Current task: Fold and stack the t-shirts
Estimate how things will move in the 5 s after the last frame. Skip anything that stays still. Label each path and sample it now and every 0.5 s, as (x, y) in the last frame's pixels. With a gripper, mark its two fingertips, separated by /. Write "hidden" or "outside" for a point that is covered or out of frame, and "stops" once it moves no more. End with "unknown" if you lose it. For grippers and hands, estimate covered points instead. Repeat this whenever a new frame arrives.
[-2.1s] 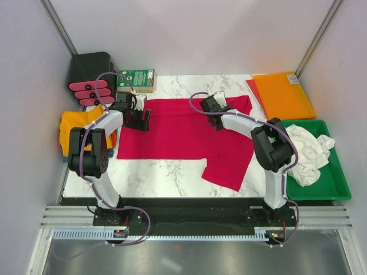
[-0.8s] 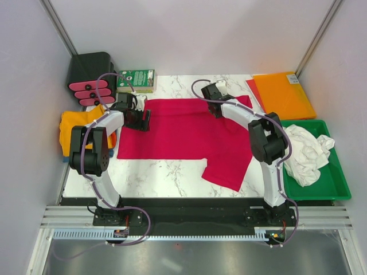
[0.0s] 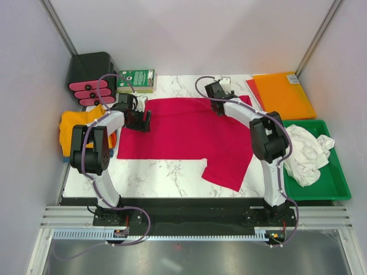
robot's right gripper: (226, 109)/(234, 109) (224, 118)/(228, 118) (227, 113)/(231, 112) (237, 110)/(242, 110) (223, 113)/(228, 113) (224, 117)/(228, 117) (227, 101)/(232, 101) (229, 101)/(235, 102) (227, 96)/(234, 97) (233, 103)/(239, 104) (235, 98)/(241, 101)

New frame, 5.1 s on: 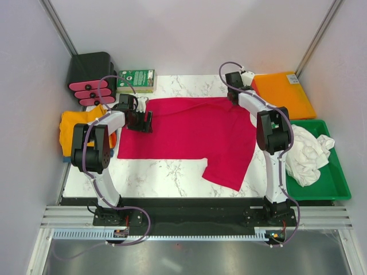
robot's right gripper: (236, 99)/(242, 101) (237, 101)/(241, 103) (237, 102)/(239, 103) (232, 104)/(239, 106) (226, 107)/(232, 108) (225, 107)/(229, 108) (225, 109)/(231, 110) (228, 110)/(228, 110) (225, 111)/(225, 111) (219, 121)/(219, 121) (214, 121)/(214, 121)

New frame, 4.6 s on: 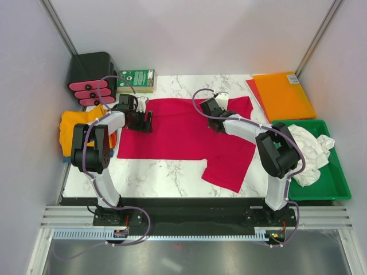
red t-shirt: (193, 136) (193, 137) (193, 137) (193, 137) (193, 137) (193, 137) (193, 137) (193, 137) (196, 137) (203, 138) (204, 138)
robot's left gripper: (140, 129)/(152, 131) (140, 129)/(152, 131) (140, 129)/(152, 131) (140, 129)/(152, 131) (140, 129)/(152, 131) (140, 129)/(152, 131) (140, 129)/(152, 131) (140, 129)/(152, 131) (143, 129)/(154, 132) (176, 114)/(185, 117) (173, 123)/(184, 126)
robot's right gripper: (217, 122)/(217, 122) (215, 121)/(215, 121) (214, 111)/(214, 111) (210, 127)/(210, 127) (206, 120)/(217, 120) (223, 127)/(225, 127) (224, 129)/(228, 129) (223, 128)/(228, 129) (223, 124)/(227, 125) stops

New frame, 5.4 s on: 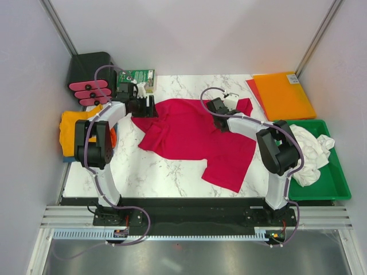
robot's left gripper: (147, 116)/(158, 116) (138, 115)/(151, 114) (135, 115)/(147, 116) (129, 108)/(142, 109) (133, 98)/(147, 98) (182, 112)/(192, 114) (198, 133)/(208, 137) (210, 134)/(220, 140) (210, 130)/(216, 134) (212, 132)/(212, 132) (213, 133)/(213, 133)
robot's right gripper: (223, 122)/(228, 124) (227, 128)/(231, 129) (229, 136)/(232, 136) (234, 138)/(238, 140) (234, 137)/(241, 139) (227, 126)/(234, 129) (228, 124)/(235, 126) (234, 126)/(240, 128) (236, 130)/(241, 131) (235, 131)/(239, 133) (230, 135)/(233, 136)

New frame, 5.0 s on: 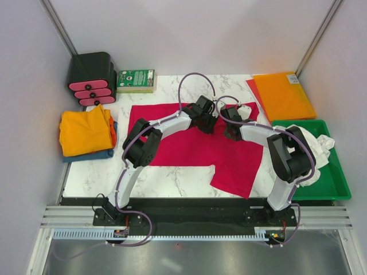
robot's left gripper: (213, 133)/(213, 133) (212, 133)/(212, 133) (212, 133)/(212, 133) (212, 134)/(212, 134) (212, 134)/(212, 134) (213, 135)/(213, 135) (213, 135)/(213, 135) (213, 135)/(213, 135) (212, 136)/(212, 136) (207, 132)/(213, 137) (184, 106)/(191, 109)
robot's right gripper: (230, 134)/(233, 136) (226, 133)/(230, 135) (224, 132)/(228, 134) (224, 134)/(226, 135) (227, 134)/(227, 134) (231, 134)/(231, 134) (233, 135)/(233, 135) (237, 137)/(237, 137) (245, 142)/(245, 142) (241, 133)/(250, 137) (238, 115)/(238, 115)

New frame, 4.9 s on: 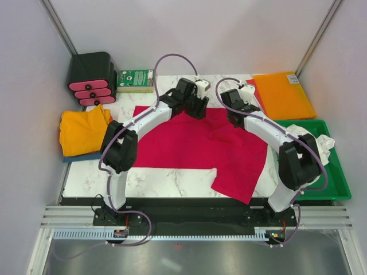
red t-shirt: (201, 146) (201, 146) (199, 143) (193, 134) stops
robot's left gripper: (197, 111)/(205, 116) (163, 113)/(169, 114) (160, 113)/(165, 114) (150, 105)/(157, 106) (151, 99)/(159, 99) (151, 120)/(158, 120) (143, 105)/(152, 106) (120, 132)/(132, 131) (121, 120)/(137, 121) (128, 135)/(145, 139) (123, 129)/(141, 131)
robot's right gripper: (238, 115)/(240, 116) (232, 113)/(232, 113) (228, 111)/(228, 111) (218, 100)/(221, 101) (220, 97)/(220, 97) (221, 121)/(221, 121) (219, 88)/(229, 91) (228, 101)/(244, 102) (227, 112)/(243, 114) (223, 121)/(239, 122) (232, 132)/(248, 134)

